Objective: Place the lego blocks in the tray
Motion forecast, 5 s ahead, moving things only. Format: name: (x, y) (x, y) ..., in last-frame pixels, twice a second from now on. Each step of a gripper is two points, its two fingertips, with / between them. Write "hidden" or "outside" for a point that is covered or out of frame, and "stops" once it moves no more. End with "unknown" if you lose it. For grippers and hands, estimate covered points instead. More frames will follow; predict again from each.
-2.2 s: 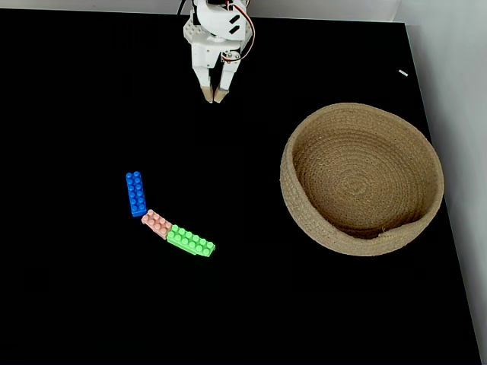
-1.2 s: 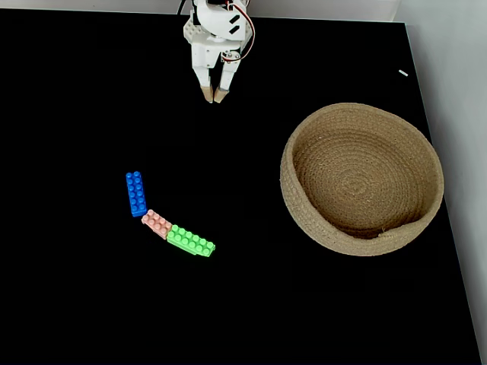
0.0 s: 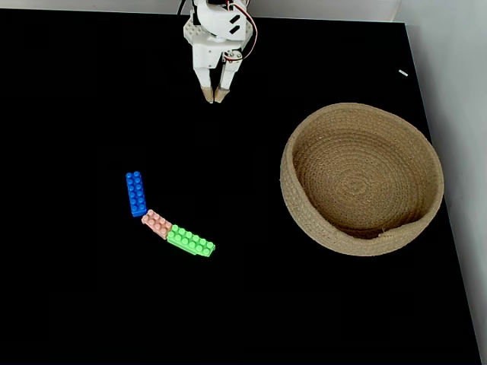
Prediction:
white robot gripper: (211, 102)/(218, 102) (206, 108)/(233, 112) (194, 129)/(222, 146) (165, 143)/(179, 167) (136, 155)/(137, 185) (121, 160)/(149, 180) (104, 168)/(148, 175) (112, 178)/(155, 183) (121, 189)/(163, 192) (120, 194)/(158, 197) (121, 196)/(149, 201)

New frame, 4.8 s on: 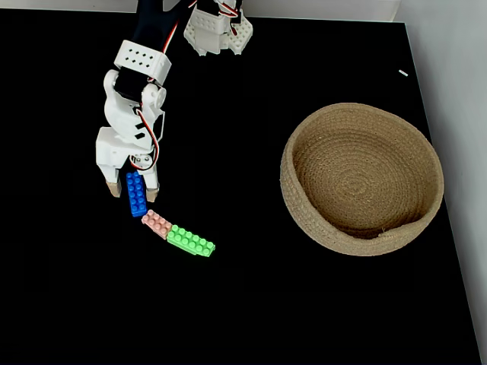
blue lego block: (136, 194) (135, 192) (214, 188) (292, 183) (353, 180) stops
white robot gripper: (117, 196)/(151, 201) (125, 196)/(146, 202) (185, 186)/(218, 182) (245, 175)/(291, 162) (269, 170)/(322, 152) (164, 187)/(215, 177) (142, 192)/(186, 201) (146, 191)/(162, 218) (151, 190)/(143, 226) (151, 193)/(142, 230) (151, 197)/(142, 233)

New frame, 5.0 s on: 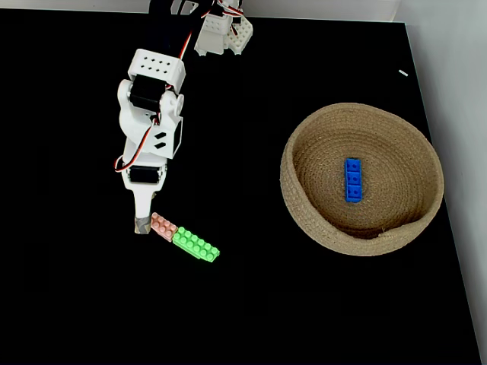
pink lego block: (162, 227) (162, 227) (162, 227) (162, 227) (164, 227) (169, 227) (171, 226) (172, 226) stops
green lego block: (196, 245) (196, 245) (196, 245) (196, 245) (197, 246) (201, 247) (204, 248) (205, 248) (220, 246) (225, 243) (225, 243)
white robot gripper: (151, 197)/(142, 233) (152, 201)/(143, 236) (153, 205)/(145, 240) (157, 206)/(148, 240) (159, 206)/(150, 238) (159, 207)/(151, 234) (160, 208)/(161, 232) (160, 208)/(178, 232) (165, 211)/(202, 231) (164, 204)/(209, 213) (144, 202)/(192, 206)

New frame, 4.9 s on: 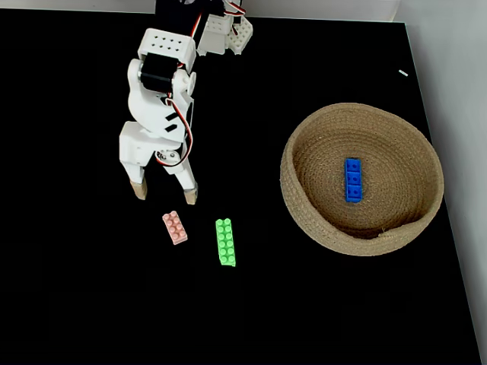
pink lego block: (175, 227) (175, 227) (175, 227) (170, 227) (164, 227) (224, 211) (332, 176) (329, 190) stops
white robot gripper: (143, 199)/(192, 204) (149, 211)/(196, 213) (154, 223)/(199, 222) (155, 226)/(189, 227) (154, 227)/(176, 231) (212, 212)/(237, 214) (321, 179)/(349, 169) (261, 197)/(324, 175) (189, 229)/(249, 223) (191, 240)/(244, 236) (197, 240)/(243, 238)

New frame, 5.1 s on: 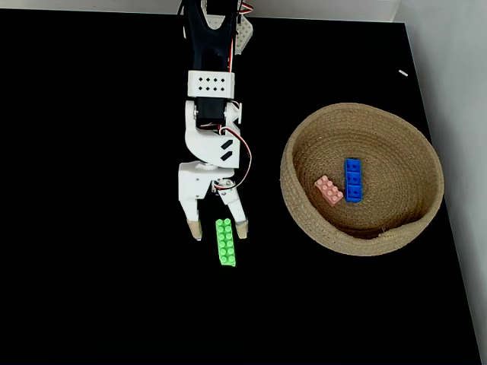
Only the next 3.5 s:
green lego block: (225, 243) (208, 249) (263, 224) (308, 203) (318, 202) stops
white robot gripper: (199, 240)/(243, 238) (199, 240)/(221, 242) (250, 217)/(274, 215) (298, 187)/(337, 173) (252, 168)/(276, 164) (220, 137)/(229, 135) (219, 114)/(225, 113) (220, 104)/(227, 103)

